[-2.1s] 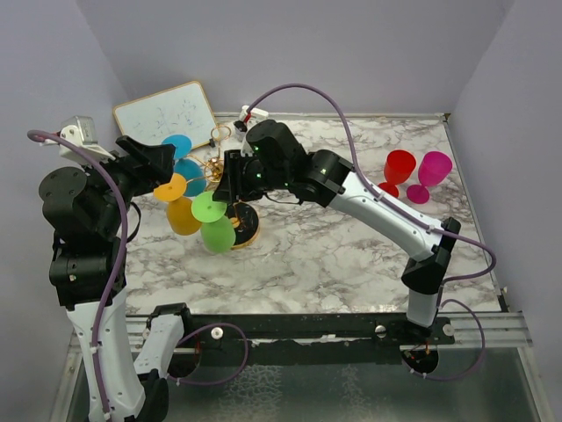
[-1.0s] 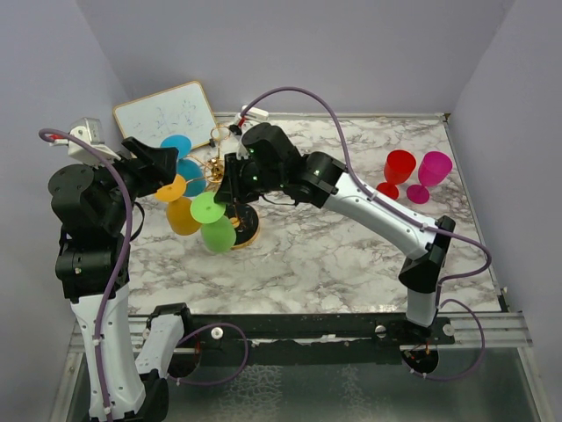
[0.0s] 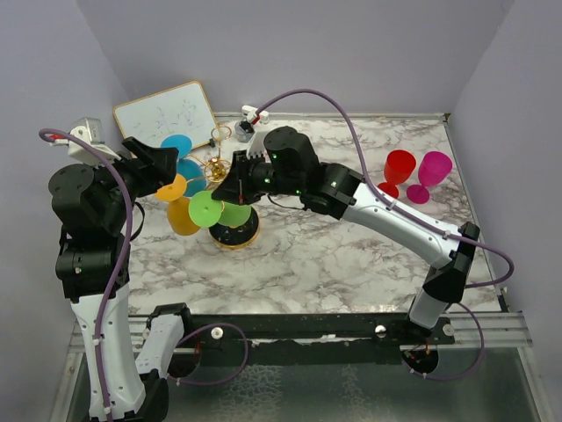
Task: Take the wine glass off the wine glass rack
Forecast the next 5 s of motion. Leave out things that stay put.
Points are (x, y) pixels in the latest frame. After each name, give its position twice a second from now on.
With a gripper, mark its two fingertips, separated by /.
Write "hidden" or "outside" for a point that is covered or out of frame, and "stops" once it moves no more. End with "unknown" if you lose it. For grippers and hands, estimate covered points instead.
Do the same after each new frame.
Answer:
green plastic wine glass: (224, 211) (221, 207) (219, 205) (217, 202) (221, 211) (224, 219) (239, 221) (261, 218) (294, 185) (318, 158) (322, 146)
robot's left gripper: (152, 156)/(175, 148) (153, 156)/(176, 147) (153, 155)/(176, 146) (152, 153)/(175, 144) (153, 153)/(176, 143) (159, 147)/(181, 138) (165, 133)/(186, 126) (186, 117)/(203, 114) (246, 112)/(252, 118) (274, 130)/(278, 137) (297, 135)/(299, 141)
robot's right gripper: (213, 196)/(214, 196) (212, 187)/(213, 187) (220, 184)/(221, 185) (219, 177)/(220, 177) (206, 182)/(207, 183) (213, 193)/(214, 193) (231, 206)/(232, 206) (264, 202)/(265, 202) (302, 166)/(304, 166) (319, 146)/(321, 146) (322, 139)/(324, 139)

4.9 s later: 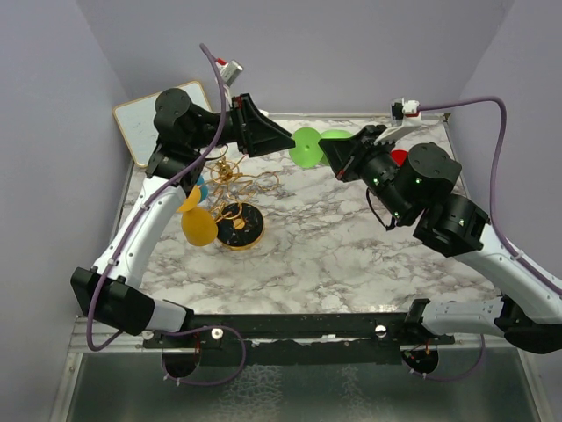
green plastic wine glass: (325, 147) (311, 142) (313, 144) (315, 146) (317, 145) (319, 137) (333, 141) (339, 145) (361, 126) (341, 126) (324, 133)
robot's left gripper: (292, 134)/(294, 140) (303, 140)/(303, 140) (303, 147)/(303, 147) (303, 148)/(303, 148) (302, 151)/(302, 151) (299, 156)/(299, 157) (298, 146)/(302, 157) (296, 160)/(297, 159) (291, 164)/(299, 157) (293, 162)/(300, 154) (296, 156)/(297, 156)
robot's right gripper: (323, 139)/(324, 139) (323, 138)/(325, 138) (333, 175)/(352, 162) (294, 181)/(303, 173) (300, 177)/(308, 170) (304, 173)/(305, 171) (330, 173)/(331, 172) (322, 178)/(323, 177) (336, 161)/(337, 160) (316, 161)/(317, 160) (306, 165)/(308, 164)

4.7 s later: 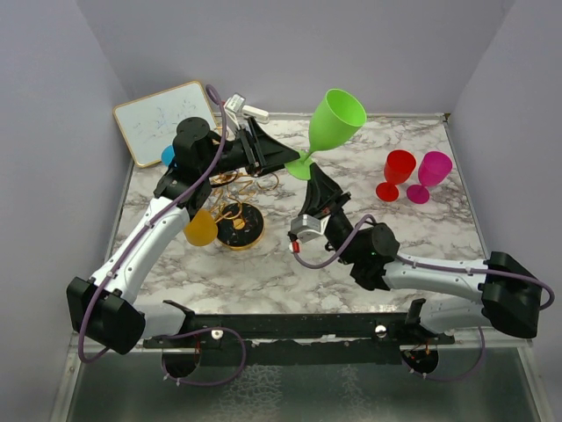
green plastic wine glass: (331, 129) (320, 136) (306, 141) (281, 141) (284, 138) (291, 139) (296, 138) (300, 133) (320, 105) (344, 88) (353, 126)
robot's left gripper: (294, 161)/(299, 154) (296, 155)/(297, 154) (264, 136)/(265, 136) (235, 139)/(236, 138) (241, 133)/(242, 133) (249, 131)/(249, 131) (254, 128)/(255, 128) (259, 127)/(260, 127) (235, 126)/(261, 125) (197, 144)/(225, 141) (181, 156)/(210, 152)
robot's right gripper: (308, 164)/(310, 163) (306, 169)/(319, 160) (354, 180)/(373, 172) (354, 100)/(371, 97) (336, 110)/(349, 103) (330, 124)/(338, 113) (326, 129)/(332, 120) (326, 123)/(327, 122) (343, 109)/(344, 108) (358, 82)/(360, 81) (379, 119)/(381, 119)

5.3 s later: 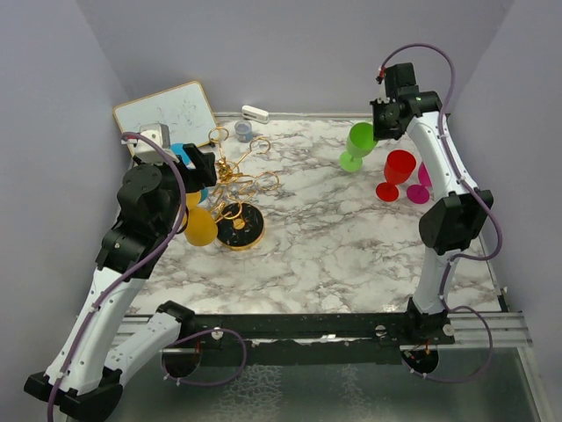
green plastic wine glass: (359, 144) (359, 157) (360, 163) (363, 165) stops
robot's left gripper: (183, 158)/(212, 154) (183, 157)/(212, 154) (180, 157)/(210, 153) (179, 156)/(210, 152) (176, 155)/(212, 150) (190, 140)/(226, 134) (127, 119)/(136, 101) (131, 153)/(135, 135) (156, 162)/(161, 146) (170, 157)/(173, 148) (170, 149)/(170, 147)
robot's right gripper: (377, 138)/(378, 138) (376, 152)/(377, 152) (374, 156)/(376, 156) (373, 156)/(377, 156) (373, 153)/(378, 153) (358, 141)/(363, 140) (329, 158)/(333, 157) (326, 156)/(330, 154) (326, 165)/(329, 163) stops

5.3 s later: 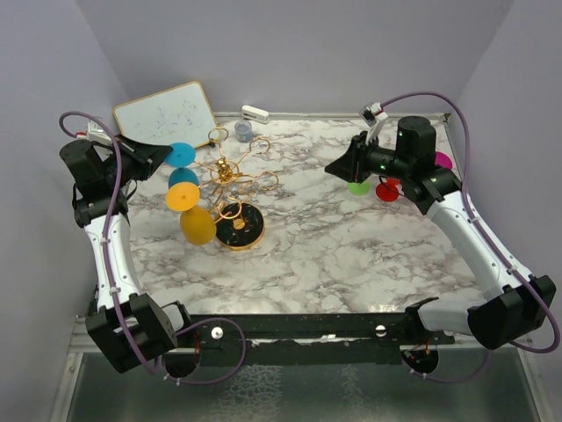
blue plastic wine glass: (183, 174) (183, 169) (192, 168) (194, 167) (188, 144) (211, 91) (289, 90) (329, 124) (336, 134) (330, 130) (329, 129)
robot's left gripper: (170, 148)/(170, 147) (171, 141)/(171, 141) (179, 141)/(179, 141) (182, 139)/(182, 138) (178, 128)/(178, 128) (185, 61)/(185, 61) (271, 82)/(271, 83) (326, 135)/(326, 136) (337, 146)/(337, 147) (331, 144)/(331, 144) (329, 143)/(330, 143)
robot's right gripper: (326, 168)/(328, 166) (325, 167)/(328, 165) (325, 166)/(327, 165) (324, 167)/(327, 166) (324, 168)/(327, 166) (323, 170)/(326, 168) (335, 183)/(337, 169) (343, 178)/(346, 164) (342, 173)/(345, 163) (364, 160)/(370, 152) (340, 171)/(344, 161)

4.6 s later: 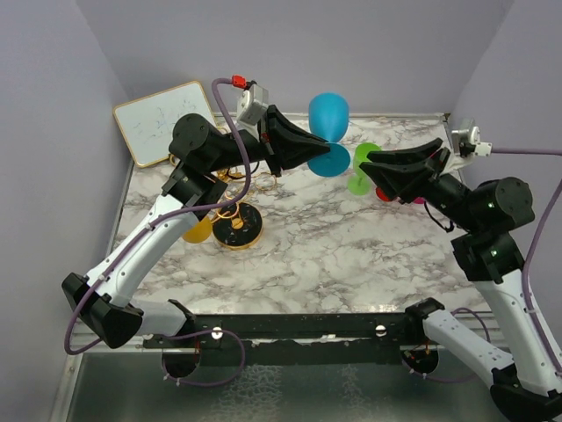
blue plastic wine glass: (328, 129) (330, 129) (332, 131) (342, 134) (357, 132) (371, 134) (367, 123) (357, 124) (351, 136) (327, 124) (283, 121)
robot's left gripper: (329, 143)/(330, 144) (329, 143)/(330, 143) (330, 142)/(331, 143) (338, 148)/(338, 149) (321, 125)/(337, 152) (312, 146)/(320, 151) (320, 169)/(330, 165) (319, 168)/(324, 158) (324, 162)/(325, 161) (307, 133)/(307, 133) (235, 109)/(235, 109)
robot's right gripper: (361, 159)/(367, 151) (341, 173)/(345, 162) (341, 177)/(345, 165) (339, 169)/(341, 163) (346, 167)/(346, 166) (351, 181)/(352, 180) (351, 166)/(352, 164) (341, 166)/(342, 164) (329, 167)/(330, 166) (338, 177)/(346, 168) (341, 147)/(342, 146)

